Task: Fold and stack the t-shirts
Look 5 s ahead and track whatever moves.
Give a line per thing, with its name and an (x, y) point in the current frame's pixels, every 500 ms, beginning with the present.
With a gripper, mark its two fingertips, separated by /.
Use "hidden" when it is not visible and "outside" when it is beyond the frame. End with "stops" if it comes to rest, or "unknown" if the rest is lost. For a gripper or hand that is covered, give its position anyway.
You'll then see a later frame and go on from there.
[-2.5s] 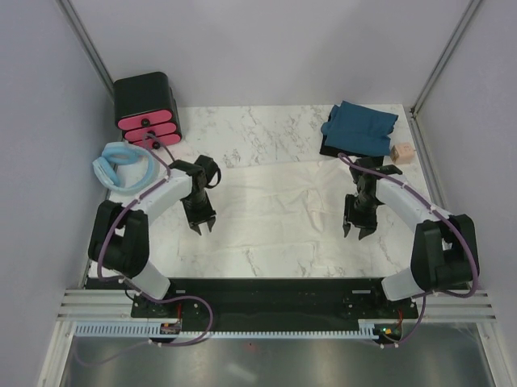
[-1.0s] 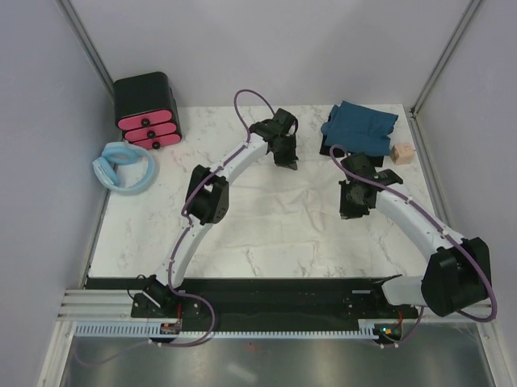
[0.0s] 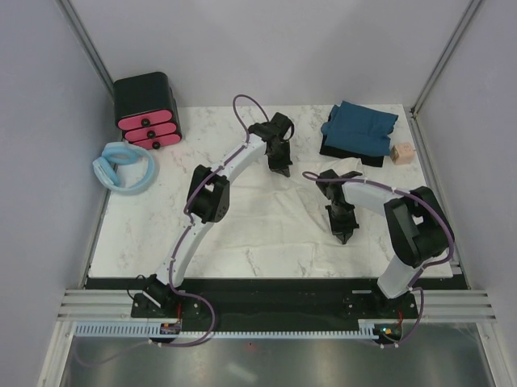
robot's left gripper: (288, 175)/(288, 175) (286, 175)/(286, 175) (286, 175)/(286, 175) (286, 175)/(286, 175) (285, 176)/(285, 176) (285, 176)/(285, 176) (286, 178)/(286, 178) (286, 178)/(286, 178) (254, 179)/(258, 178) (215, 189)/(215, 189) (209, 191)/(209, 191)
robot's right gripper: (343, 243)/(343, 243) (340, 253)/(340, 253) (333, 257)/(333, 257) (337, 253)/(339, 253) (333, 234)/(333, 234) (335, 243)/(335, 243) (332, 254)/(332, 254) (330, 203)/(338, 204) (342, 186)/(346, 186) (339, 177)/(342, 177) (345, 177)/(345, 177)

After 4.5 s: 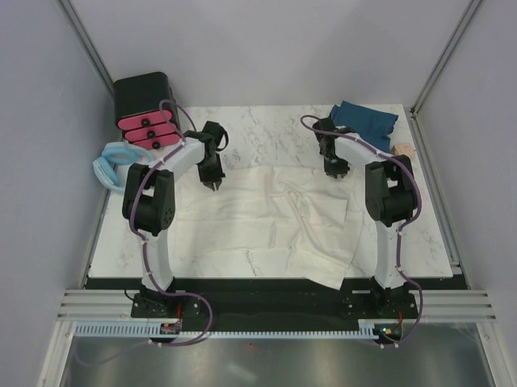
white t-shirt: (271, 218) (270, 217) (270, 217) (270, 217) (270, 217) (270, 214) (270, 209) (270, 207) stops
robot's left gripper: (216, 189)/(217, 188) (209, 191)/(209, 191) (206, 189)/(206, 189) (202, 179)/(203, 179) (194, 182)/(194, 182) (192, 180)/(192, 180) (193, 176)/(193, 176) (191, 172)/(191, 172) (192, 141)/(195, 139) (180, 198)/(185, 196) (180, 204)/(185, 202)
robot's right gripper: (338, 177)/(343, 176) (345, 177)/(345, 177) (348, 176)/(348, 176) (351, 174)/(357, 174) (351, 175)/(355, 175) (355, 176)/(355, 176) (354, 168)/(354, 168) (345, 163)/(349, 163) (346, 117)/(354, 119) (329, 233)/(338, 232) (326, 271)/(337, 270)

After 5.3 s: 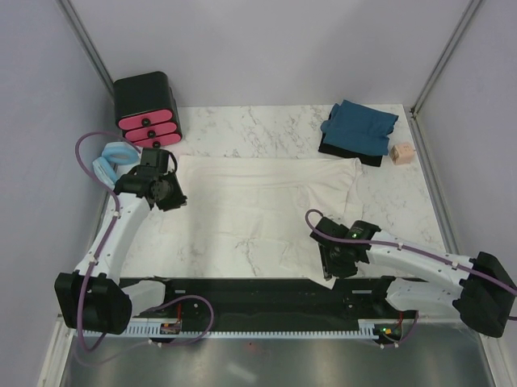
robot's left gripper: (180, 204)/(184, 202) (178, 207)/(183, 205) (178, 207)/(183, 205) (178, 206)/(183, 205) (178, 207)/(183, 205) (178, 208)/(183, 207) (177, 208)/(181, 207) (177, 209)/(181, 207) (170, 219)/(178, 216) (167, 225)/(174, 222) (161, 230)/(167, 227)
robot's right gripper: (326, 278)/(338, 277) (326, 279)/(340, 278) (324, 283)/(337, 281) (328, 282)/(328, 282) (315, 269)/(327, 267) (316, 270)/(328, 269) (314, 274)/(323, 272) (315, 274)/(315, 274) (310, 253)/(310, 253) (315, 249)/(315, 249) (320, 242)/(320, 242)

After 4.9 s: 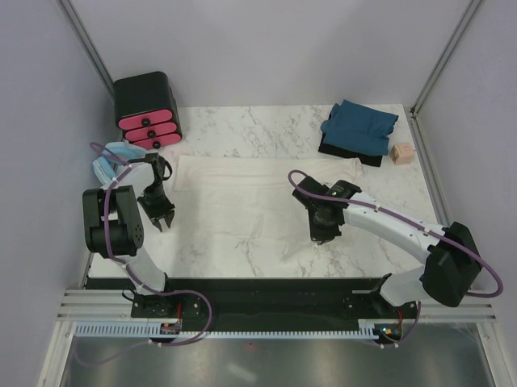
white t-shirt: (265, 201) (265, 201) (265, 199) (267, 194) (268, 187) stops
robot's left gripper: (161, 230)/(168, 227) (162, 232)/(167, 229) (165, 230)/(165, 230) (166, 206)/(166, 206) (166, 190)/(166, 190) (172, 177)/(172, 177) (178, 174)/(178, 174) (183, 174)/(183, 174) (180, 174)/(180, 174) (177, 175)/(177, 175) (168, 167)/(169, 167)
robot's right gripper: (319, 243)/(319, 243) (321, 241)/(321, 241) (324, 239)/(324, 239) (327, 205)/(327, 205) (342, 181)/(342, 181) (341, 170)/(341, 170) (342, 166)/(342, 166) (343, 168)/(343, 168) (337, 168)/(337, 168) (331, 162)/(338, 162) (328, 172)/(334, 172)

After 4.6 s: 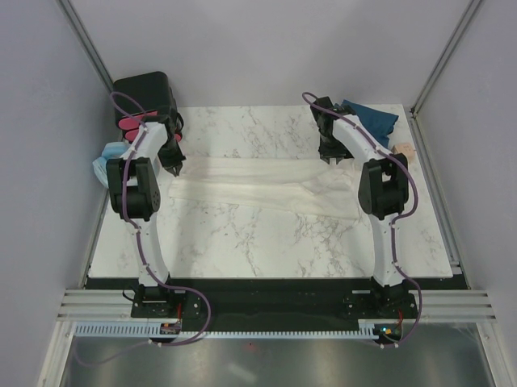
robot's left gripper: (176, 175)/(177, 175) (164, 158)/(165, 157) (197, 178)/(200, 177) (212, 181)/(215, 180) (212, 186)/(215, 185) (213, 186)/(215, 185) (213, 188)/(215, 188) (215, 190)/(217, 189) (219, 190)/(220, 189) stops
robot's right gripper: (330, 163)/(337, 163) (323, 167)/(330, 168) (313, 187)/(321, 187) (312, 191)/(321, 191) (313, 191)/(322, 190) (305, 194)/(318, 192) (306, 194)/(318, 192) (312, 180)/(312, 180) (305, 167)/(305, 167) (298, 166)/(299, 166) (291, 166)/(300, 164)

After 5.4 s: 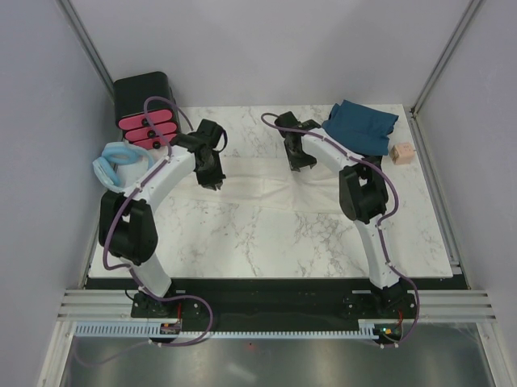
robot's left gripper: (217, 188)/(219, 187) (215, 191)/(217, 190) (208, 184)/(210, 183) (199, 182)/(200, 181) (193, 193)/(197, 191) (198, 190)/(202, 188) (199, 180)/(203, 179) (194, 173)/(198, 172) (180, 173)/(184, 171) (185, 185)/(189, 184) (191, 185)/(191, 185)
robot's right gripper: (301, 169)/(311, 167) (318, 174)/(327, 172) (321, 193)/(328, 192) (321, 196)/(328, 195) (321, 199)/(329, 198) (320, 201)/(328, 199) (320, 201)/(328, 200) (321, 203)/(328, 201) (325, 203)/(333, 202) (332, 208)/(339, 207) (332, 188)/(332, 188)

